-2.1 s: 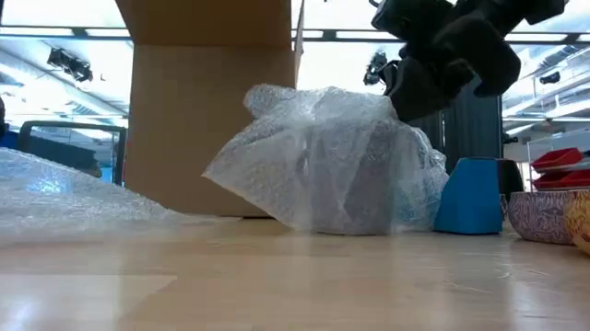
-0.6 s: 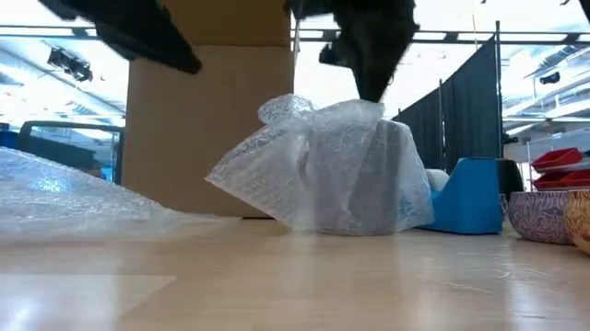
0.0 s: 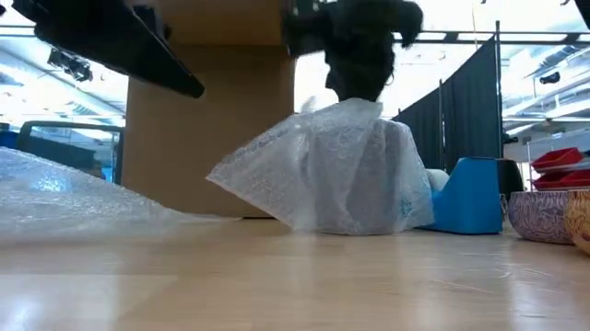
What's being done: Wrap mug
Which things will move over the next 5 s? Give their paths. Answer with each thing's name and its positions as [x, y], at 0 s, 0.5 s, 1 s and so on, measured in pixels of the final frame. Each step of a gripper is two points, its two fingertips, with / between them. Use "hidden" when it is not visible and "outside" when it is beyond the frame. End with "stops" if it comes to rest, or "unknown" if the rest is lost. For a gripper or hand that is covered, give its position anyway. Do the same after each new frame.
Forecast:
bubble-wrapped mug: [337, 169] [344, 170] [348, 172] [348, 173] [351, 173] [353, 174] [367, 175] [372, 177] [376, 177] [381, 176] [387, 175]
blue tape dispenser: [450, 198] [450, 198] [450, 198] [450, 198] [450, 198] [450, 198] [457, 198] [458, 198] [459, 198] stops
left gripper: [200, 96]/[204, 89] [207, 92]/[211, 85] stops
right gripper: [351, 131]/[348, 127] [362, 109]/[359, 106] [368, 112]/[365, 109] [364, 150]/[361, 147] [360, 131]/[356, 127] [336, 129]/[333, 125] [351, 128]/[348, 124] [367, 153]/[364, 149] [375, 164]/[371, 161] [378, 163]/[375, 159] [382, 161]/[378, 157]

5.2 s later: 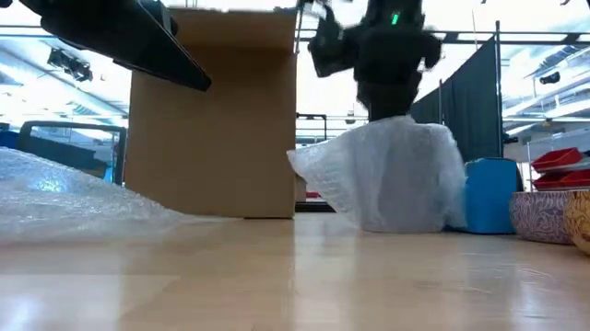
right gripper: [383, 160]/[380, 156] [364, 145]/[361, 141] [383, 167]/[379, 163] [378, 149]/[374, 145] [386, 129]/[382, 125] [404, 115]/[400, 111] [423, 127]/[419, 123] [419, 161]/[415, 155] [411, 176]/[407, 170] [410, 171]/[406, 165] [409, 146]/[404, 140]

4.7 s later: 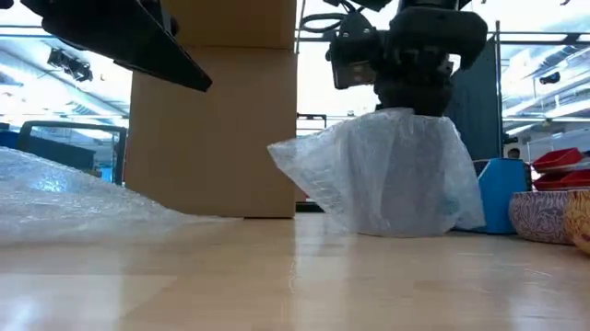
bubble-wrapped mug: [391, 173] [392, 173] [393, 172] [393, 170] [382, 135] [318, 0] hidden hidden hidden hidden hidden
cardboard box: [212, 115] [212, 115] [212, 115] [212, 115] [212, 115] [212, 115] [212, 115] [212, 115] [218, 114] [245, 113] [284, 111]
left gripper: [206, 90]/[212, 83] [206, 90]/[212, 83] [206, 90]/[212, 83] [206, 90]/[211, 83] [205, 90]/[211, 83] [191, 104]/[195, 97] [163, 122]/[178, 115] [184, 122]/[197, 113] [208, 117]/[217, 108] [207, 119]/[216, 111] [198, 113]/[206, 105]
right gripper: [410, 169]/[406, 163] [408, 122]/[403, 118] [410, 113]/[400, 106] [405, 167]/[391, 151] [370, 144]/[367, 131] outside outside outside outside outside outside

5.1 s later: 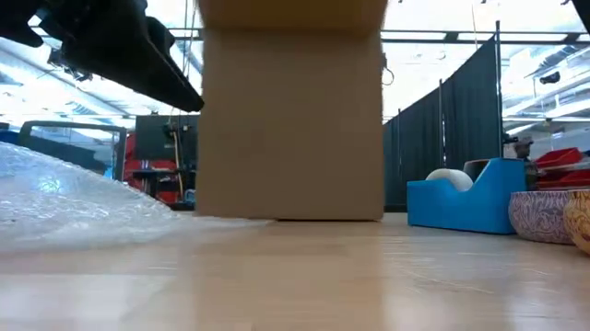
cardboard box: [291, 111] [274, 111] [274, 111] [274, 111] [274, 111] [275, 111] [275, 111] [260, 112] [233, 113] [215, 113] [209, 113]
left gripper: [196, 111]/[204, 104] [195, 115]/[202, 108] [193, 130]/[200, 122] [191, 146]/[198, 137] [190, 155]/[198, 146] [191, 154]/[200, 145] [192, 153]/[201, 144] [191, 153]/[201, 144] [187, 154]/[199, 145] [161, 160]/[172, 151] [99, 175]/[106, 165]
right gripper: outside outside outside outside outside outside outside outside outside [344, 100]/[349, 97] [387, 117]/[395, 115]

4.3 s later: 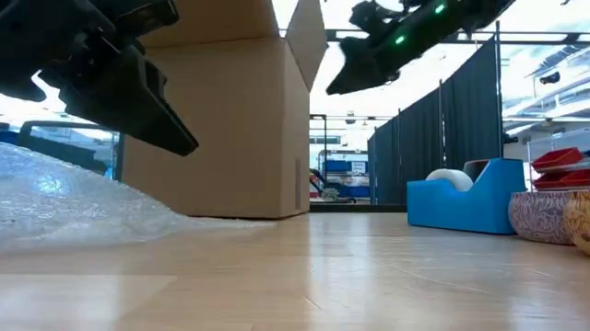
cardboard box: [218, 113] [211, 113] [205, 113] [199, 113] stops
black mug: [491, 190] [491, 190] [491, 190] [491, 190] [491, 190] [473, 174] [443, 148] [411, 129] [376, 141] [349, 148] [349, 156]
bubble wrap sheet: [81, 203] [78, 207] [75, 211] [72, 215] [86, 215] [94, 214] [97, 211] [99, 210] [97, 209] [96, 210] [99, 218]
left gripper: [185, 154]/[198, 145] [124, 169]/[132, 160] [62, 183]/[66, 174] [0, 198]/[0, 188] [10, 209]/[26, 202] [27, 201]/[48, 195] [49, 180]/[66, 175] [63, 161]/[79, 157] [46, 151]/[71, 150] [30, 154]/[64, 157] [35, 202]/[57, 202]
right gripper: [327, 93]/[330, 89] [370, 110]/[377, 108] [413, 128]/[423, 127] [455, 145]/[470, 145] [472, 172]/[488, 172] [466, 168]/[478, 167] [444, 145]/[448, 141] [419, 128]/[417, 121] [381, 136]/[379, 128] [353, 140]/[351, 132] [364, 150]/[355, 141]

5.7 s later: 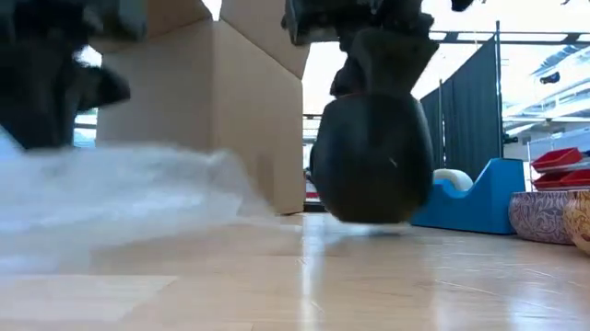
black mug: [372, 158] [346, 164] [330, 168] stops
bubble wrap sheet: [111, 200] [134, 124] [147, 72] [145, 59] [138, 51] [129, 97] [119, 143] [131, 179] [157, 210] [162, 218] [164, 210]
left gripper: [48, 177]/[57, 175] outside outside outside outside outside outside outside [41, 87]/[53, 81] [52, 160]/[69, 142] [61, 218]/[81, 191]
right gripper: [382, 154]/[371, 145] [349, 147]/[338, 132] [322, 102]/[314, 85] [304, 34]/[308, 26] [288, 16]/[312, 28] outside outside outside outside outside outside

